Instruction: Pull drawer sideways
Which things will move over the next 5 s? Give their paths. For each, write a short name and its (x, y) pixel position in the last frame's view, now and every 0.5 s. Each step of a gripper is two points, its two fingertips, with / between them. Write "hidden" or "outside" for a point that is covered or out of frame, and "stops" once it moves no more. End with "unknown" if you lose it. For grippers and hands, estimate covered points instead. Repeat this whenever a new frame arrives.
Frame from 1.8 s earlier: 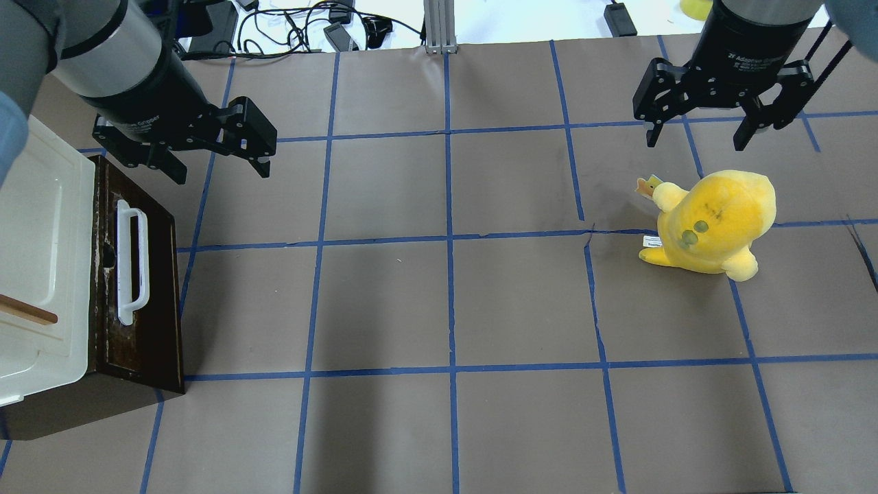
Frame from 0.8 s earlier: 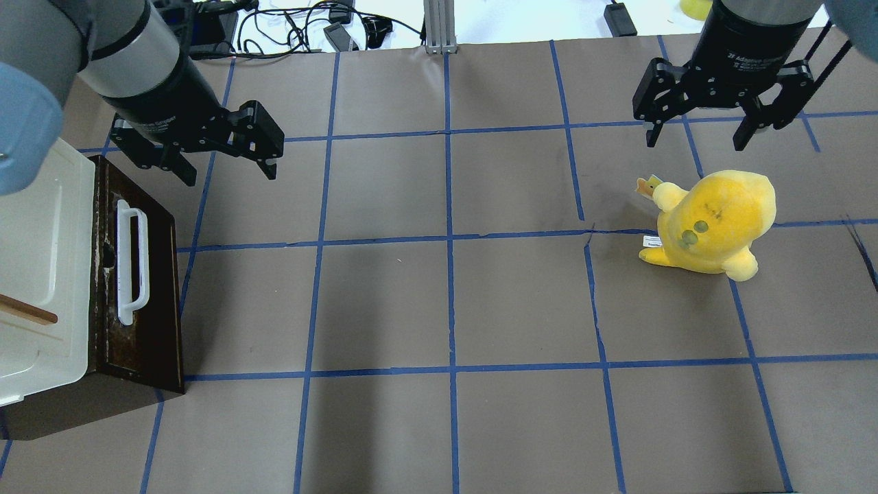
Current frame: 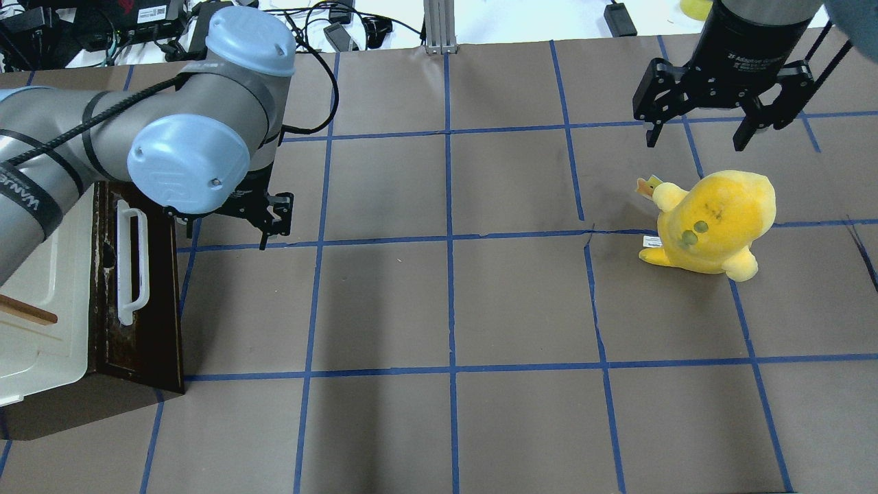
robot's left gripper: (197, 234)/(263, 243) (157, 253)/(217, 272) (138, 232)/(188, 262) (140, 233)/(183, 267) (140, 234)/(179, 272) (136, 236)/(174, 273) (127, 236)/(165, 274) (126, 242)/(153, 269) (131, 250)/(143, 262) (133, 248)/(145, 259) (145, 243)/(156, 254)

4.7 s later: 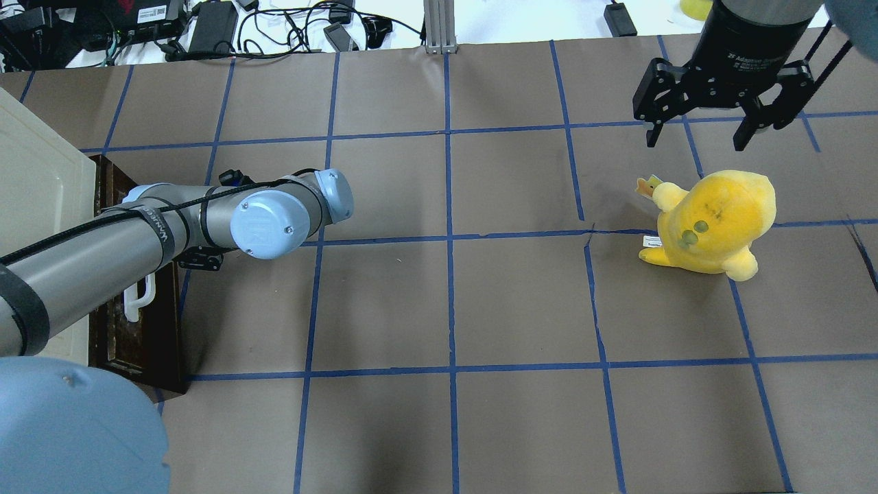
dark wooden drawer with white handle: (117, 268) (128, 268) (132, 266) (136, 266) (141, 265) (144, 264) (146, 264) (149, 264) stops
robot's left gripper: (135, 246)/(147, 257) (150, 241)/(161, 253) (158, 240)/(169, 251) (167, 238)/(177, 250) (177, 232)/(187, 244) (189, 230)/(199, 241) (193, 229)/(202, 241) (195, 229)/(204, 241) (200, 228)/(209, 240) stops

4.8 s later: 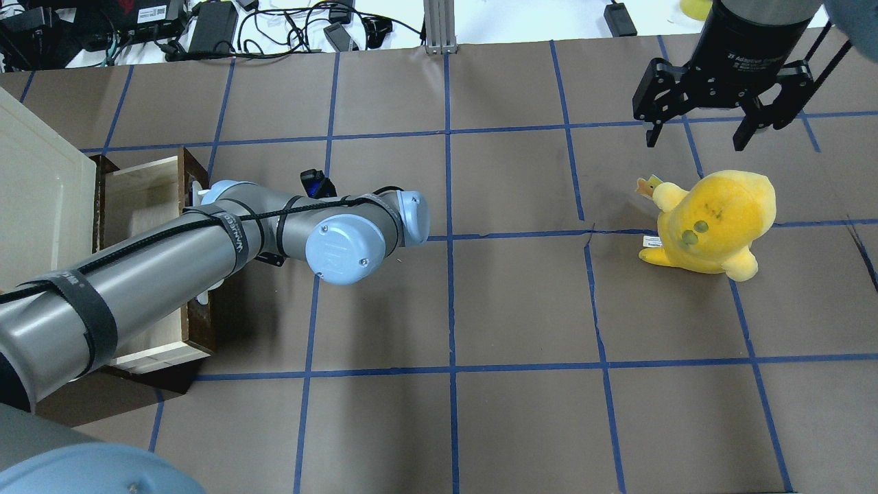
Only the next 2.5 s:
robot's left gripper: (207, 226)/(216, 238) (202, 211)/(226, 243) (206, 174)/(248, 218) (221, 154)/(291, 182) (206, 153)/(284, 157) (194, 155)/(272, 147)

